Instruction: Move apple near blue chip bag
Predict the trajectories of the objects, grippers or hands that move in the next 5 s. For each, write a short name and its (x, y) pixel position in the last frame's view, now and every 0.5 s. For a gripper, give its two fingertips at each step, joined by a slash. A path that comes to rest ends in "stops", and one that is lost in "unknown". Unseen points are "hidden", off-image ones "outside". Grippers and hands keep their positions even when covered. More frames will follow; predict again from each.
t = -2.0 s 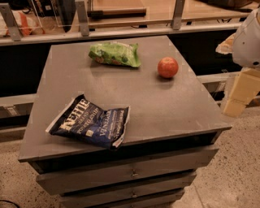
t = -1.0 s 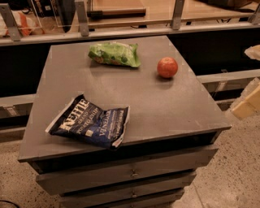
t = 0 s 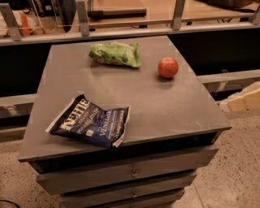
robot gripper: (221, 106)/(258, 51) (217, 102)/(255, 51) (206, 90)/(241, 50) (200, 88)/(230, 51) (194, 85)/(218, 52) (187, 85)/(207, 54) (178, 87)/(196, 56) (173, 86)/(189, 56) (169, 84)/(185, 56) (166, 82)/(180, 57) (164, 78)/(173, 61)

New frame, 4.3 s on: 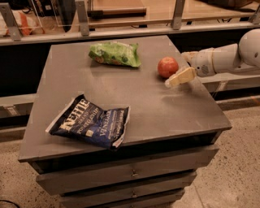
red apple: (168, 67) (168, 67) (167, 68) (163, 70) (157, 76) (150, 80) (143, 84) (135, 87) (125, 89) (118, 93) (115, 96)
robot gripper: (166, 84)/(183, 55) (164, 79)/(175, 60) (163, 78)/(172, 62) (161, 80)/(168, 64) (156, 85)/(162, 69) (150, 90)/(155, 73) (143, 94)/(148, 76) (136, 97)/(139, 79) (126, 100)/(128, 80) (120, 103)/(121, 83) (117, 107)/(118, 86)

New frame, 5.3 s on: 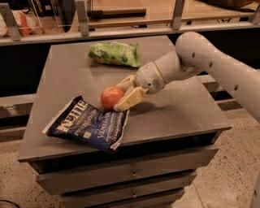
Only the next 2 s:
robot gripper: (116, 108)/(116, 87) (121, 110)/(118, 83) (125, 111)/(119, 79) (131, 109)/(125, 73) (140, 101)/(136, 63)

